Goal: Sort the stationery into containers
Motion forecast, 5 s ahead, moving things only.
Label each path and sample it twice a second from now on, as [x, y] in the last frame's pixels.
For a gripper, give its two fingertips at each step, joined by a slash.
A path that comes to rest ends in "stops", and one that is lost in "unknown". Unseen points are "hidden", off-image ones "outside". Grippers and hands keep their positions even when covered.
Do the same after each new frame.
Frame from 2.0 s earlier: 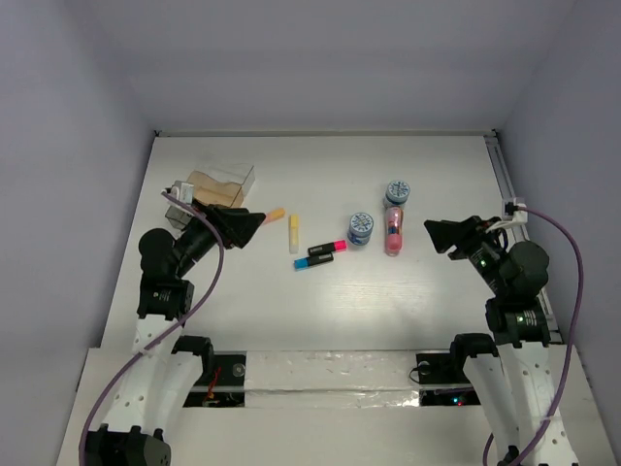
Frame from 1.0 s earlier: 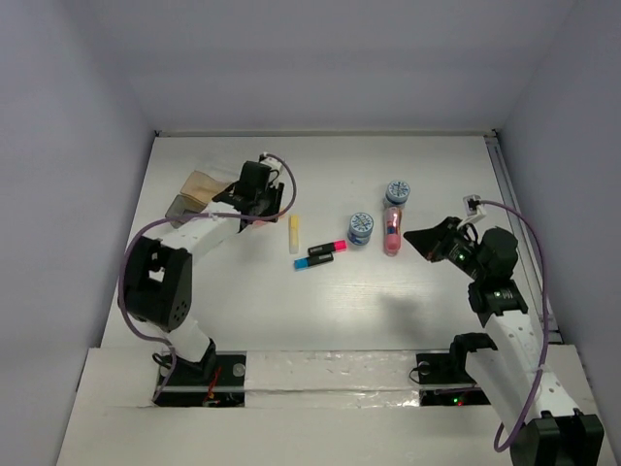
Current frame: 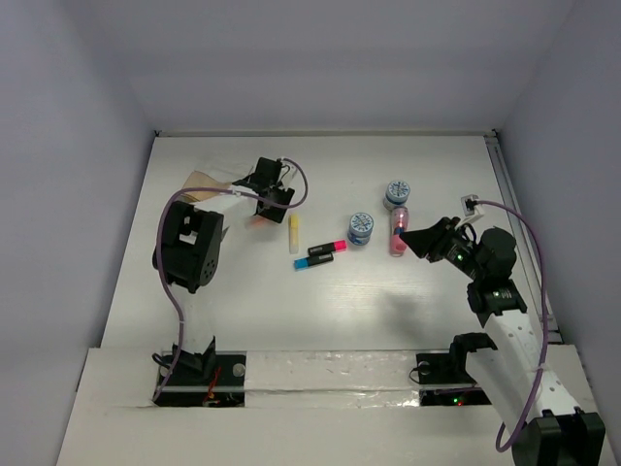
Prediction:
orange highlighter: [265, 219] [267, 218] [248, 195] [226, 168] [221, 163] [220, 163] [225, 170] [228, 177] stops
left gripper: [260, 214]/[280, 223] [266, 214]/[278, 221] [248, 189]/[253, 198] [228, 161]/[226, 172] [224, 156]/[219, 168] [224, 157]/[219, 169] [229, 161]/[223, 174] [233, 164]/[226, 180] [286, 199]/[293, 203] [289, 229]/[308, 231] [289, 233]/[301, 234]

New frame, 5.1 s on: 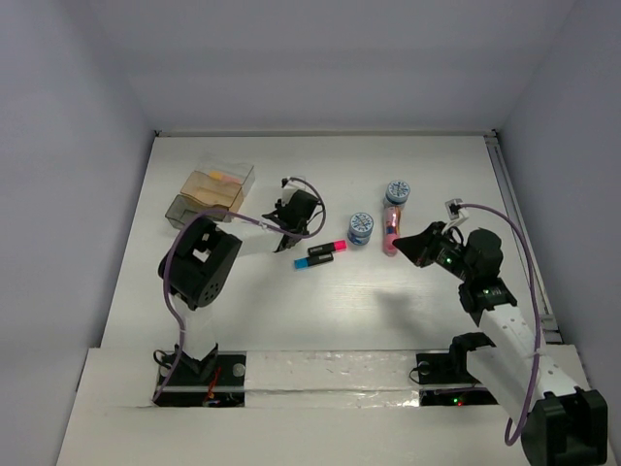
yellow highlighter: hidden [277, 202] hidden [227, 165] hidden [234, 174] stops
blue jar with patterned lid: [360, 228] [360, 228] [360, 228] [360, 228] [360, 228] [360, 228] [360, 228] [360, 228] [358, 224] [327, 206] [231, 199]
left gripper: [290, 233]/[300, 234] [255, 172]/[258, 177] [232, 150]/[229, 160] [233, 158]/[228, 168] [234, 164]/[229, 176] [236, 146]/[231, 161] [226, 154]/[233, 180] [225, 219]/[222, 242] [236, 229]/[230, 255] [230, 228]/[225, 254] [217, 228]/[215, 254]
right gripper: [392, 244]/[393, 241] [381, 250]/[382, 247] [376, 251]/[377, 248] [374, 249]/[375, 246] [373, 249]/[374, 246] [377, 246]/[379, 243] [373, 244]/[367, 222] [353, 240]/[354, 209] [348, 232]/[346, 205] [320, 218]/[316, 192] [235, 212]/[225, 195]

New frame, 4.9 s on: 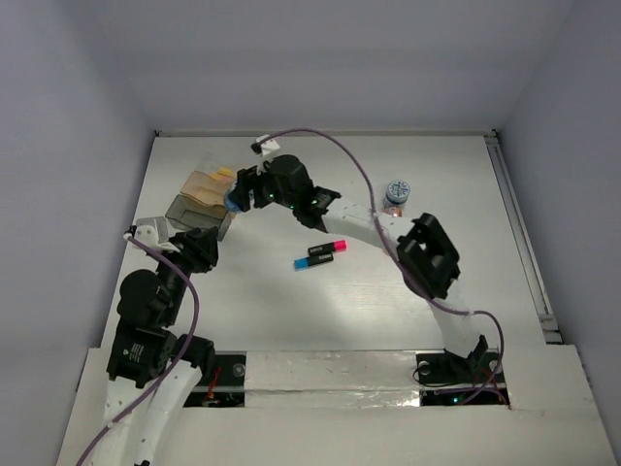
blue jar with patterned lid: [237, 197] [208, 207] [214, 217] [222, 222] stops
blue jar with patterned lid: [397, 195] [397, 195] [397, 195] [397, 195] [397, 195] hidden [396, 195] [394, 194] [330, 180] [242, 182] [196, 201]
left gripper: [217, 228]/[215, 254] [216, 228]/[215, 254] [215, 228]/[214, 254] [215, 228]/[214, 254] [219, 226]/[217, 252] [287, 231]/[285, 235] [283, 225]/[282, 229] [274, 231]/[272, 235] [249, 225]/[247, 229] [229, 218]/[228, 222] [227, 218]/[226, 222]
right gripper: [241, 211]/[231, 193] [212, 219]/[202, 203] [217, 227]/[207, 212] [219, 236]/[210, 213] [238, 224]/[229, 202] [366, 202]/[369, 181] [379, 203]/[383, 180] [383, 197]/[395, 185] [328, 186]/[329, 172] [248, 192]/[236, 175] [205, 209]/[192, 195]

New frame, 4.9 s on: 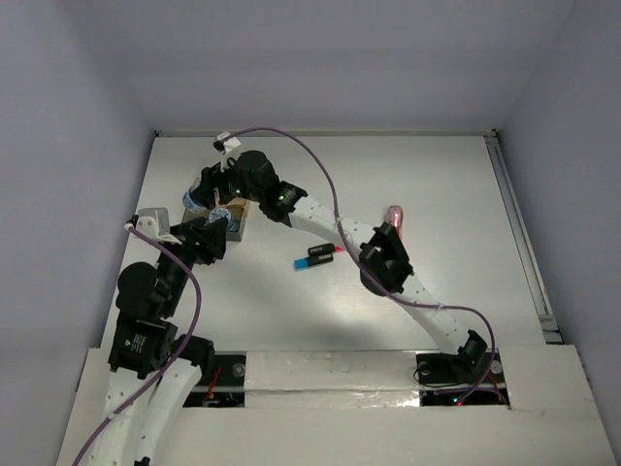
blue jar with patterned lid: [196, 199] [197, 207] [199, 211] [197, 214] [198, 217] [199, 217] [199, 217] [199, 217] [199, 217] hidden [199, 217]
left gripper: [227, 218]/[226, 222] [227, 218]/[226, 222] [227, 218]/[226, 222] [227, 218]/[226, 222] [254, 219]/[254, 223] [305, 236]/[306, 247] [330, 243]/[336, 263] [325, 236]/[335, 256] [317, 227]/[325, 237] [280, 188]/[289, 191] [244, 153]/[242, 162]
right gripper: [205, 208]/[191, 192] [206, 214]/[193, 201] [206, 219]/[193, 205] [204, 223]/[192, 207] [279, 211]/[266, 185] [367, 252]/[354, 223] [400, 289]/[387, 264] [393, 298]/[378, 277] [388, 301]/[373, 281] [386, 302]/[372, 285] [382, 300]/[371, 287]

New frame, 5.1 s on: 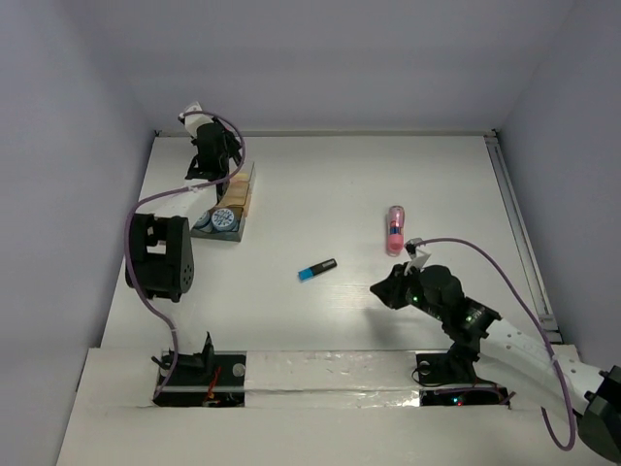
black highlighter with pink cap: hidden [231, 163] [229, 175] [229, 178] hidden [230, 183] [230, 183] [230, 183] [230, 183] hidden hidden
black highlighter with blue cap: [317, 270] [317, 270] [317, 270] [317, 270] [317, 270] [317, 270] hidden [324, 269] [309, 243] [252, 166] [240, 159]
left gripper: [240, 149]/[234, 160] [239, 157]/[232, 167] [236, 169]/[230, 180] [236, 171]/[230, 184] [247, 164]/[251, 184] [282, 194]/[290, 219] [319, 260]/[326, 283] [319, 266]/[331, 276] [304, 243]/[316, 248] [247, 169]/[259, 162] [236, 164]/[248, 156]
right gripper: [380, 299]/[371, 287] [369, 292]/[366, 287] [364, 290]/[363, 287] [361, 288]/[360, 286] [362, 288]/[361, 285] [368, 288]/[366, 282] [381, 287]/[374, 277] [390, 294]/[377, 276] [392, 297]/[377, 276] [390, 300]/[375, 278] [385, 302]/[368, 281]

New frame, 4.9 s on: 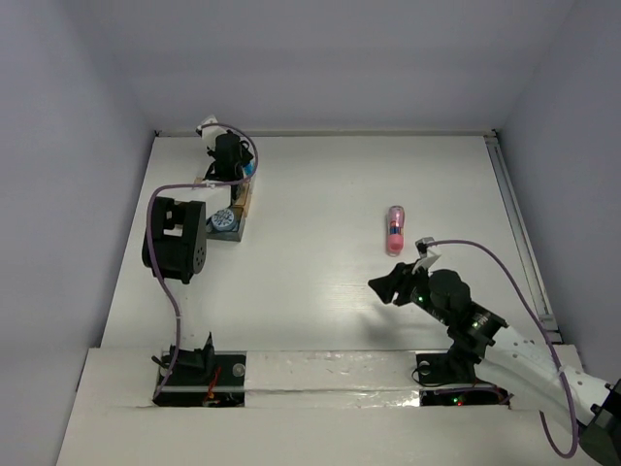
black highlighter with blue cap: [242, 159] [234, 157] [235, 164] [239, 171] [242, 176] [241, 175] stops
left gripper: [238, 164]/[249, 156] [230, 162]/[242, 153] [231, 168]/[242, 160] [233, 177]/[246, 168] [235, 187]/[250, 180] [238, 199]/[249, 208] [238, 204]/[247, 222] [234, 196]/[244, 205] [230, 188]/[241, 189] [226, 180]/[238, 173] [225, 177]/[236, 167]
right gripper: [385, 303]/[369, 282] [383, 300]/[366, 278] [382, 302]/[362, 280] [381, 301]/[361, 278] [376, 294]/[356, 271] [357, 264]/[339, 244] [345, 247]/[328, 229] [348, 255]/[330, 238] [350, 262]/[333, 247] [352, 269]/[336, 255] [352, 274]/[335, 261]

